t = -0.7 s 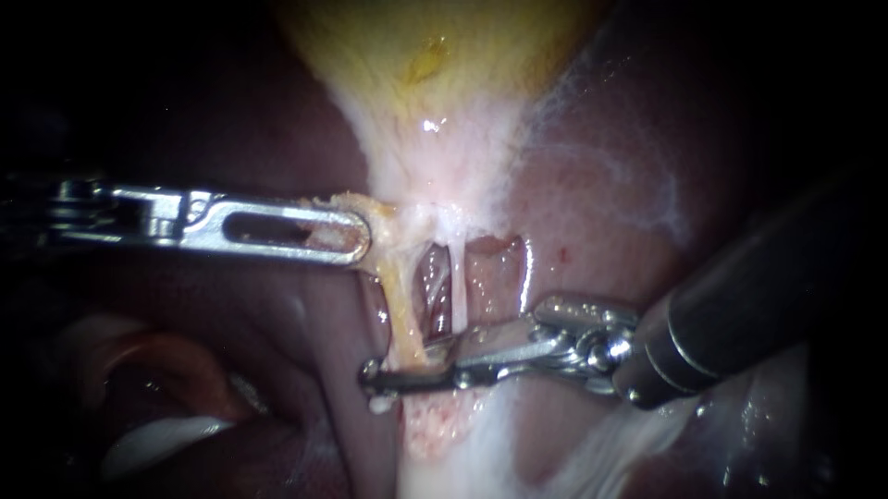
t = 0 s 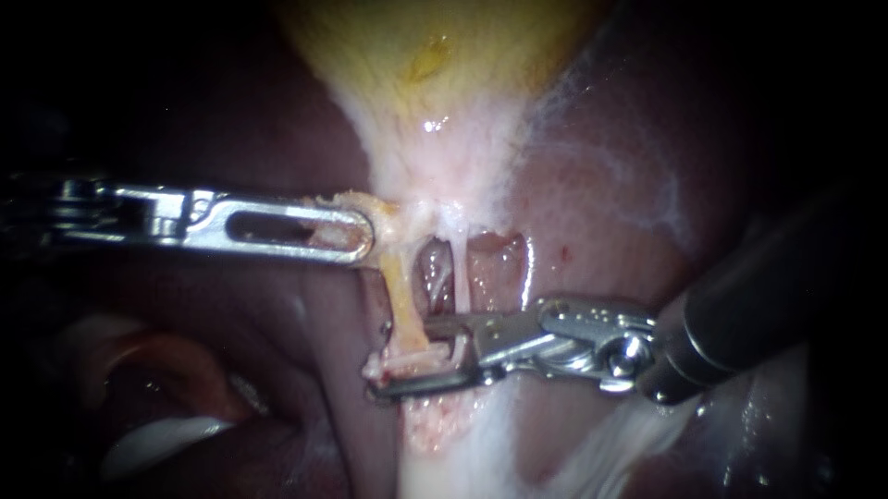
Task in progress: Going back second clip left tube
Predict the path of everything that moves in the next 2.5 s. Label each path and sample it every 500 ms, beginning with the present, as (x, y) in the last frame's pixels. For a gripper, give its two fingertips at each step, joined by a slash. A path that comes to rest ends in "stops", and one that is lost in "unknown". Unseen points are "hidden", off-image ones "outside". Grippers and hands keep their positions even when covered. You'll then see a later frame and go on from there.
yellowish duct tube: (402, 305) (401, 302) (401, 302) (403, 302) (414, 304) (423, 305)
left gripper: (372, 237)/(366, 227) (370, 238)/(365, 229) (370, 238)/(365, 229) (375, 239)/(369, 229) (395, 239)/(389, 230) (412, 240)/(405, 230)
right gripper: (387, 331)/(372, 394) (419, 309)/(408, 383) (482, 274)/(479, 356) (535, 244)/(538, 333) (547, 236)/(548, 326) (556, 230)/(556, 320)

